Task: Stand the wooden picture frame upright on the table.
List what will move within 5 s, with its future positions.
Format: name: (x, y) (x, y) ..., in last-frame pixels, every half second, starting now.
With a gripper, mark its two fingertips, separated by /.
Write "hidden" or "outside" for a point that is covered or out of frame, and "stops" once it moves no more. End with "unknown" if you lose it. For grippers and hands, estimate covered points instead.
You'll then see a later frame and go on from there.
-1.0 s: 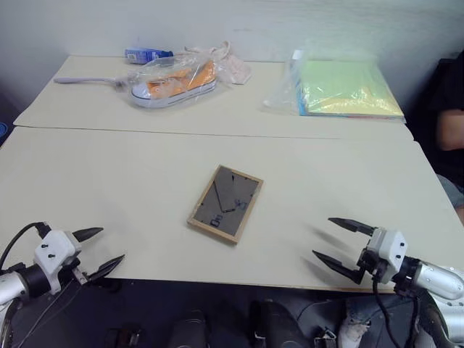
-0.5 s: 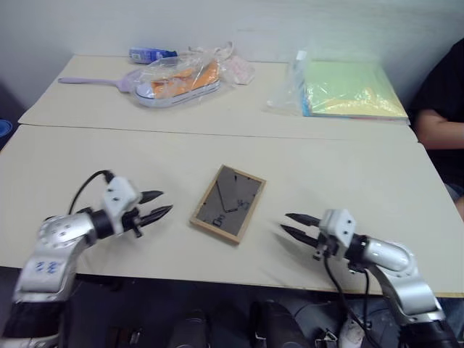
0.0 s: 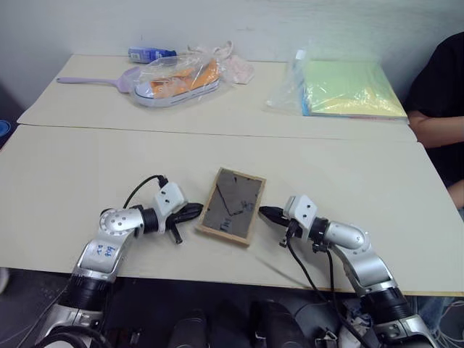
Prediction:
wooden picture frame: (232, 207) (233, 208) (233, 208) (233, 206) (232, 201) (233, 192) (233, 178) (228, 192) (233, 193) (238, 181) (252, 174)
left gripper: (203, 205)/(202, 210) (188, 212)/(193, 220) (204, 219)/(209, 218) (220, 221)/(226, 219) (224, 218)/(229, 215) (223, 213)/(228, 210) (225, 201)/(231, 197) (216, 207)/(220, 204) (212, 204)/(217, 200) (174, 184)/(181, 186) (167, 191)/(179, 221)
right gripper: (260, 208)/(259, 210) (265, 207)/(265, 209) (262, 213)/(262, 216) (259, 217)/(259, 219) (255, 211)/(253, 219) (251, 194)/(244, 217) (252, 173)/(245, 212) (274, 166)/(268, 204) (250, 174)/(247, 197) (254, 176)/(252, 190) (258, 190)/(252, 200)

